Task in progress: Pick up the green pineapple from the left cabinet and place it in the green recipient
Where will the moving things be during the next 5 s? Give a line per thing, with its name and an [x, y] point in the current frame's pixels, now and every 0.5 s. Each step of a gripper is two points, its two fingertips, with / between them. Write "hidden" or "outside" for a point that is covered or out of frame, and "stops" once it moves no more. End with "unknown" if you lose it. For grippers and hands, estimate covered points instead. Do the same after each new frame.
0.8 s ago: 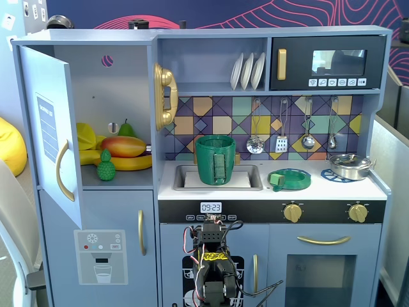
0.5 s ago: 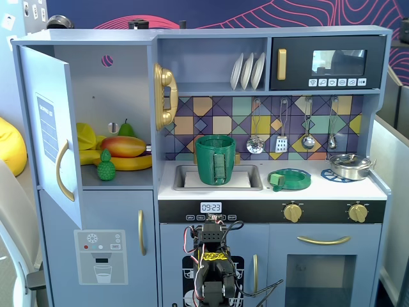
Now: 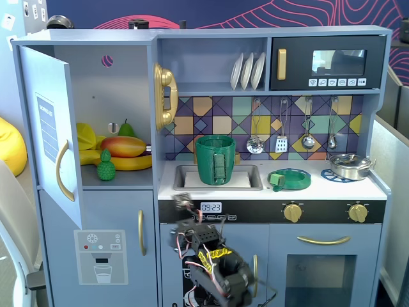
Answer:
gripper: [174, 235]/[174, 235] [135, 180]/[137, 191] [126, 162]/[127, 183] [120, 156]/[121, 178] [114, 155]/[115, 176] [110, 158]/[112, 179] [106, 159]/[107, 167] [117, 153]/[119, 159] [170, 137]/[173, 143] [217, 119]/[218, 125] [224, 118]/[224, 135]

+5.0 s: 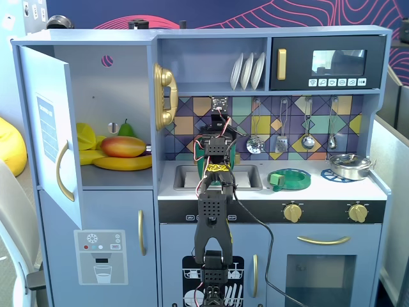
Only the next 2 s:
gripper: [224, 118]/[224, 135] [215, 128]/[216, 154] [216, 200]/[215, 225] [216, 269]/[212, 287] [216, 276]/[211, 289]

